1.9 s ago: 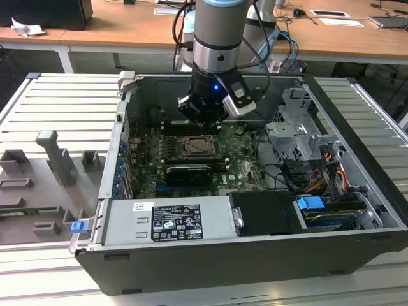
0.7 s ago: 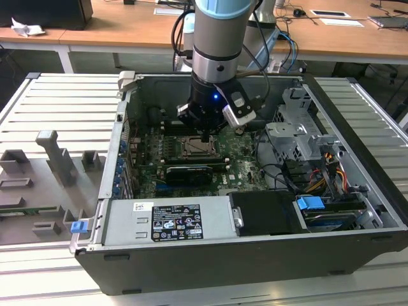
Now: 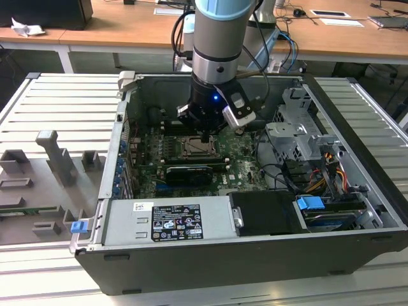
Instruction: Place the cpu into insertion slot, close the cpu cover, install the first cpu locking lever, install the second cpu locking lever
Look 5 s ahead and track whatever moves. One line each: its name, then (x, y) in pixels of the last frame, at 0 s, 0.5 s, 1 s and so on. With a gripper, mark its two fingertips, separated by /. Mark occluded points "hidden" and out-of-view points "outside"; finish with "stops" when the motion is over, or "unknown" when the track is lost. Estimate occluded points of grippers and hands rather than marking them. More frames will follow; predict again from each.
gripper: (205, 143)/(205, 143) (205, 146)/(205, 146) (201, 150)/(200, 150) (195, 152)/(195, 152) (192, 155)/(192, 155) (192, 157)/(192, 157) (192, 157)/(192, 157) (192, 157)/(192, 157) (192, 157)/(191, 157) (189, 157)/(189, 157) (186, 157)/(186, 157)

